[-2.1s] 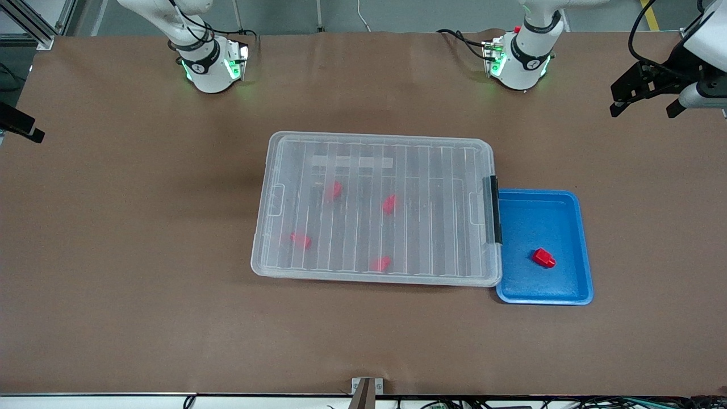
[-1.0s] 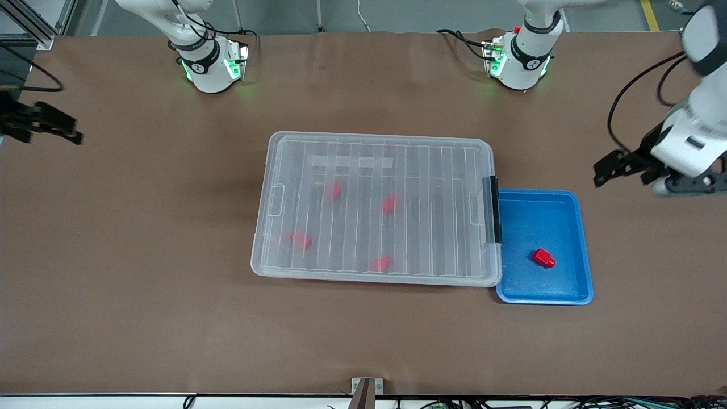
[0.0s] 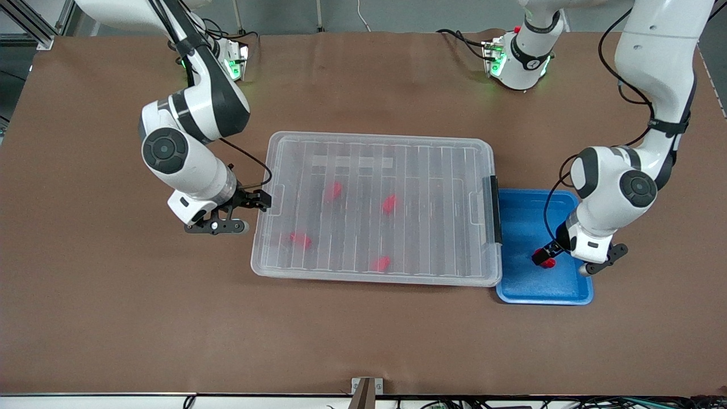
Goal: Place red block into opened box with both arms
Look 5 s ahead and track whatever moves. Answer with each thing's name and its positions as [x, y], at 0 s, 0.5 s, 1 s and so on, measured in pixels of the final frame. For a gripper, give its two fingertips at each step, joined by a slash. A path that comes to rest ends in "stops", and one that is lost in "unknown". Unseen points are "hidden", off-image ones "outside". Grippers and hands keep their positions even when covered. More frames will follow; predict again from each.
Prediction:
clear plastic box lid: [378, 208] [377, 208] [363, 207] [339, 207] [314, 207] [298, 208] [290, 209] stops
red block: [544, 258] [544, 258] [545, 258] [546, 258] [546, 248] [518, 228] [456, 212] [439, 210] stops
robot's left gripper: [536, 263]/[559, 248] [535, 266]/[556, 250] [536, 262]/[547, 254] [537, 263]/[545, 257] [537, 253]/[547, 247] [514, 221]/[526, 216] [442, 208]/[453, 203] [432, 210]/[442, 206] [427, 212]/[442, 207] [441, 223]/[472, 210] [510, 223]/[550, 211]
robot's right gripper: [229, 209]/[263, 208] [232, 215]/[266, 213] [220, 217]/[254, 216] [190, 214]/[225, 215] [169, 213]/[204, 214] [148, 213]/[183, 212] [140, 214]/[175, 213] [107, 208]/[146, 214] [24, 149]/[67, 161] [6, 130]/[51, 139] [8, 131]/[52, 140]

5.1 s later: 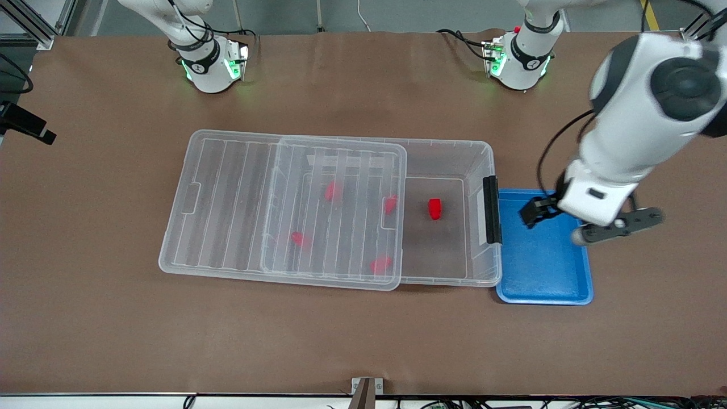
clear plastic box lid: [289, 209] [289, 209] [289, 209] [289, 209] [289, 209] [290, 209] [297, 208] [304, 206] [314, 202] [327, 198] [333, 198]
robot's left gripper: [526, 224]/[568, 212] [600, 193]/[651, 187] [647, 138]/[706, 135] [649, 126]/[705, 124] [644, 123]/[700, 122] [646, 122]/[702, 121] [659, 123]/[715, 120] [681, 123]/outside stops
robot's right gripper: [8, 131]/[52, 140] [8, 131]/[53, 140] [9, 131]/[53, 140] [10, 134]/[56, 140] [89, 206]/[110, 204] [141, 238]/[141, 238] [166, 233]/[167, 233] [185, 232]/[185, 232] [196, 231]/[197, 231] [210, 229]/[211, 229] [219, 229]/[219, 229]

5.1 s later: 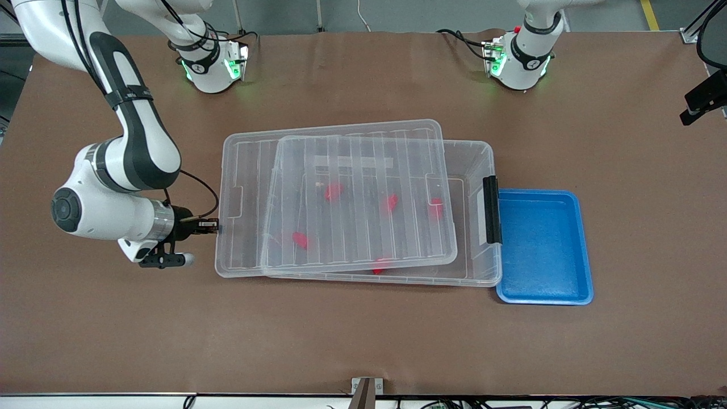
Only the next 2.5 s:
clear plastic box lid: [334, 198] [347, 198] [360, 198] [369, 198] stops
robot's right gripper: [220, 229]/[221, 229] [241, 225]/[242, 225] [255, 227]/[255, 227] [231, 226]/[231, 226] [128, 202]/[133, 203] [14, 137]/[52, 146]

